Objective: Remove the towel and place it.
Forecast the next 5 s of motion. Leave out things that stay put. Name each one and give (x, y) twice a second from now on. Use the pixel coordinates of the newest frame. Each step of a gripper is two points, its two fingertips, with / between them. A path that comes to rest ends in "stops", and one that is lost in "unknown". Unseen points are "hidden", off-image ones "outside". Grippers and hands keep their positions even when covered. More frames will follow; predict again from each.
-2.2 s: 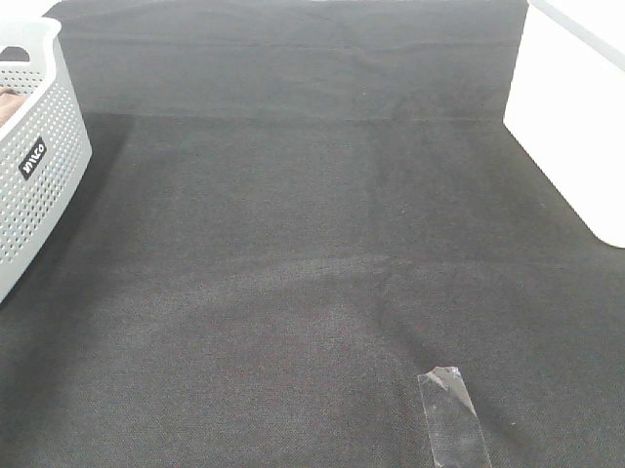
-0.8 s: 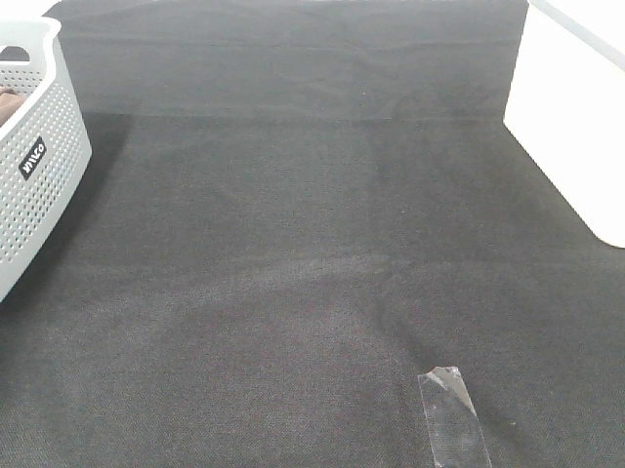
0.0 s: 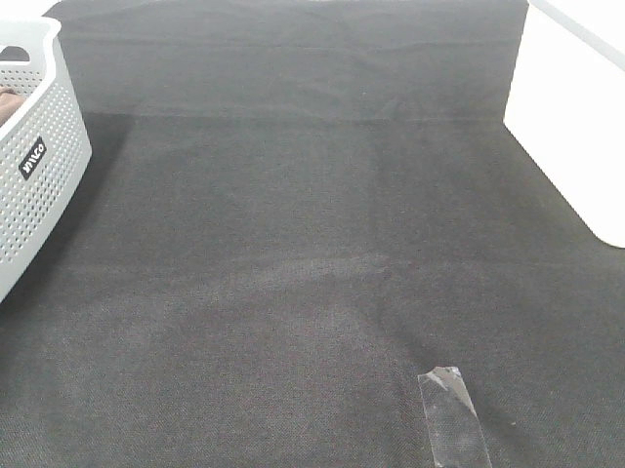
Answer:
brown towel: (8, 105) (8, 105) (10, 96) (7, 101) (39, 94) (91, 82) (107, 101) (113, 105) (108, 105) (113, 104) (124, 110)
right gripper: outside outside outside outside outside (536, 170)/(563, 148) (355, 164)/(395, 123) (217, 168)/(255, 118) (151, 171)/(197, 121) (160, 159)/(176, 142) (179, 151)/(183, 145)

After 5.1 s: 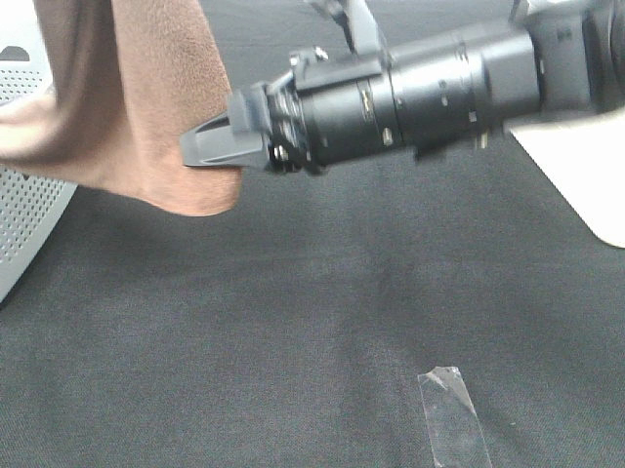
brown towel: (127, 112) (137, 70) (173, 108) (378, 86) (288, 87) (293, 86) (306, 81) (253, 70) (312, 63) (309, 70) (306, 73)

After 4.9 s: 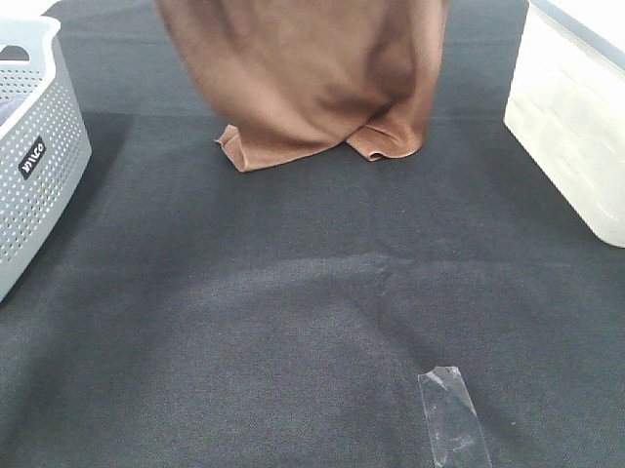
brown towel: (308, 73) (303, 73) (300, 113) (302, 178) (297, 275) (293, 311) (292, 323) (290, 335) stops
left gripper: outside outside outside (25, 171)/(29, 163) (26, 353)/(30, 345) (27, 409)/(31, 402) outside outside outside outside outside
right gripper: outside outside outside (538, 160)/(534, 152) (576, 306)/(571, 297) (582, 385)/(576, 377) (577, 421)/(571, 415) (573, 456)/(567, 453) outside outside outside

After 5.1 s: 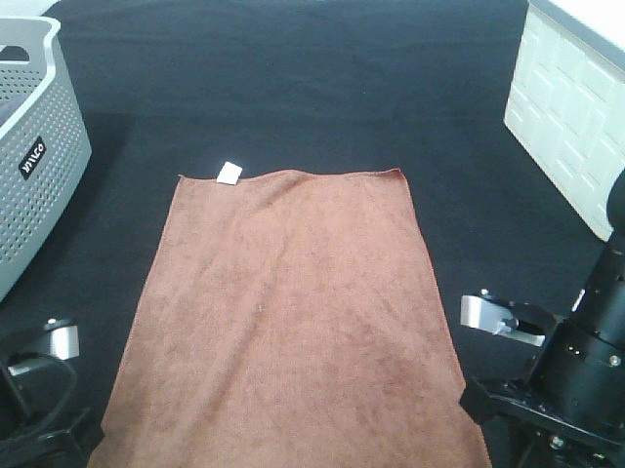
left gripper: outside outside outside outside outside (0, 429)/(25, 452) (0, 378)/(29, 401) (0, 300)/(34, 324) (14, 228)/(58, 252) (65, 168)/(135, 191) (113, 174)/(178, 183)
right gripper: outside outside outside outside outside (588, 421)/(496, 411) (587, 358)/(496, 351) (587, 264)/(495, 260) (580, 187)/(493, 183) (559, 159)/(487, 147) (506, 171)/(448, 161)

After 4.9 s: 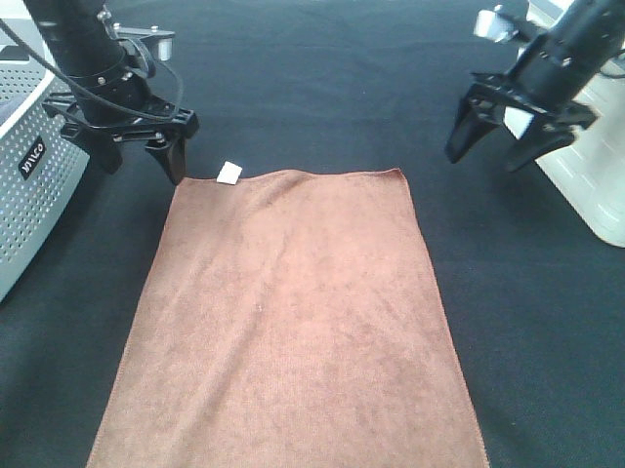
brown towel: (290, 333) (290, 333) (290, 333) (290, 333) (290, 333) (290, 333) (290, 333) (290, 333) (289, 332) (290, 319) (291, 300)
left gripper: (112, 173)/(178, 183) (121, 182)/(179, 181) (133, 199)/(188, 196) (149, 203)/(202, 196) (175, 200)/(228, 191) (188, 200)/(230, 195) (195, 203)/(208, 201) (195, 197)/(200, 195) (192, 188)/(197, 186) (194, 147)/(199, 145) (192, 103)/(197, 101)
right gripper: (511, 170)/(452, 160) (476, 180)/(424, 169) (454, 189)/(406, 177) (426, 188)/(379, 179) (402, 183)/(354, 180) (393, 182)/(356, 184) (384, 187)/(372, 187) (383, 186)/(378, 186) (385, 183)/(380, 183) (385, 139)/(380, 139) (386, 99)/(382, 99)

